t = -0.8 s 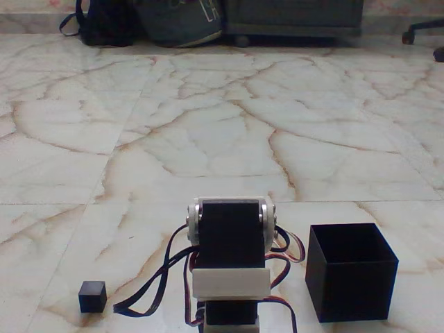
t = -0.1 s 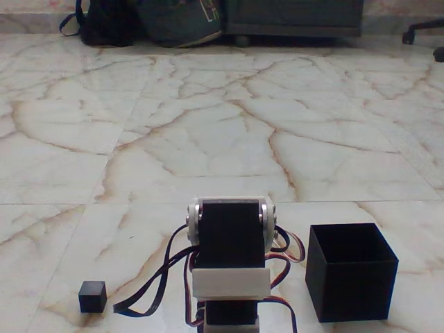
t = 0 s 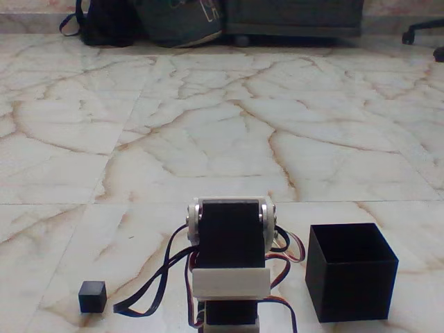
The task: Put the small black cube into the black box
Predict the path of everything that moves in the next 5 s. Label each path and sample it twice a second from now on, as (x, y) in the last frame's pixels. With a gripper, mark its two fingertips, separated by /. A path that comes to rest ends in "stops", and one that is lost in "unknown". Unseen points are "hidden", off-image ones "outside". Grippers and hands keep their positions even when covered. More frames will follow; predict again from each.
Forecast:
small black cube: (92, 297) (92, 297) (92, 297) (92, 297) (104, 279) (118, 258) (145, 237) (225, 224) (306, 210) hidden hidden
gripper: outside (224, 316)/(225, 312) (153, 307)/(155, 302) (97, 300)/(99, 295) (93, 321)/(95, 315) (98, 325)/(99, 322) (140, 254)/(141, 251) (240, 224)/(241, 221) (301, 221)/(302, 218) (361, 234)/(362, 231) (335, 232)/(337, 229)

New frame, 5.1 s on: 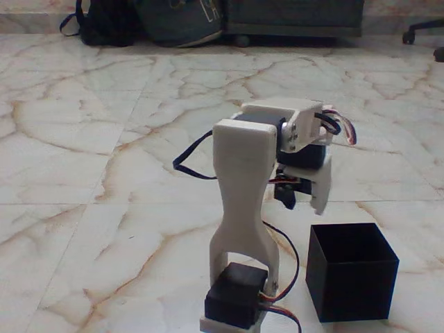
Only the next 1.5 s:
gripper: (307, 229)/(309, 226) (231, 266)/(232, 262) outside/(220, 332) outside

